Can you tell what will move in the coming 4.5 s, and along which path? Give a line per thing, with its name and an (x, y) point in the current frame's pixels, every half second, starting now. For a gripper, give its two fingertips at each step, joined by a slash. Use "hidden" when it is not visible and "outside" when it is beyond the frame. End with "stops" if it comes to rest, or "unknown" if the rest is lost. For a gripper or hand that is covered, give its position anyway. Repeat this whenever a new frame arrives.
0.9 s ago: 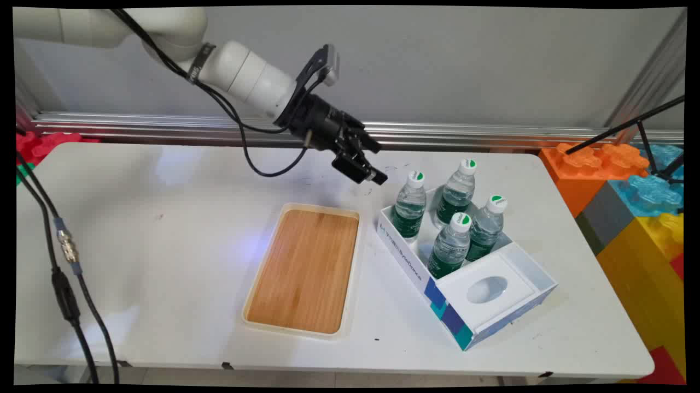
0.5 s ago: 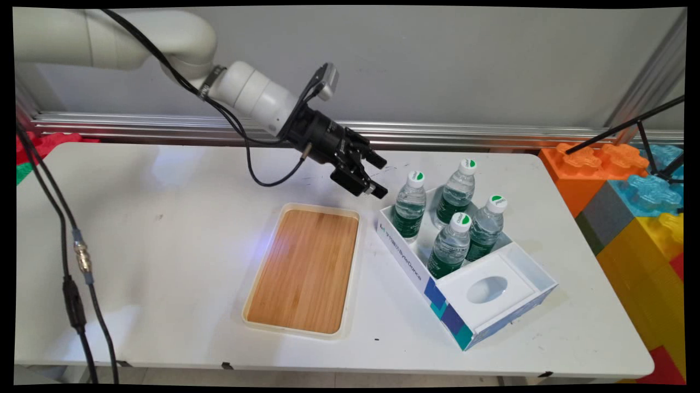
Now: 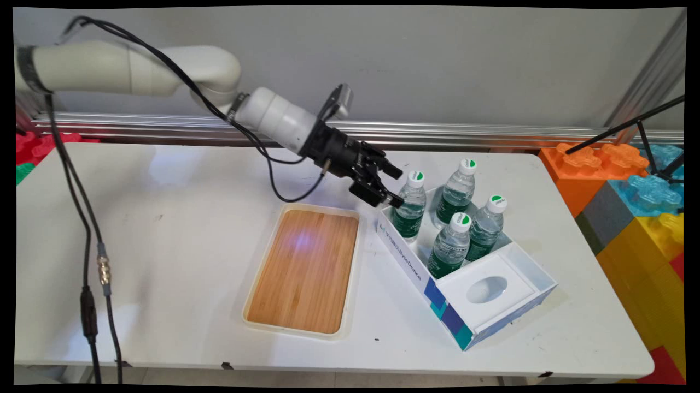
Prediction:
water bottle with green label: (409, 206) (410, 207) (411, 207) (409, 195) (405, 167) (371, 160) (319, 199) (294, 234) (280, 266) (274, 277)
robot gripper: (400, 203)/(400, 175) (414, 210)/(412, 182) (419, 211)/(416, 185) (417, 199)/(415, 174) (415, 168)/(414, 144) (378, 158)/(378, 134) (321, 198)/(327, 172) (294, 235)/(305, 208) (278, 270)/(294, 242) (271, 282)/(288, 254)

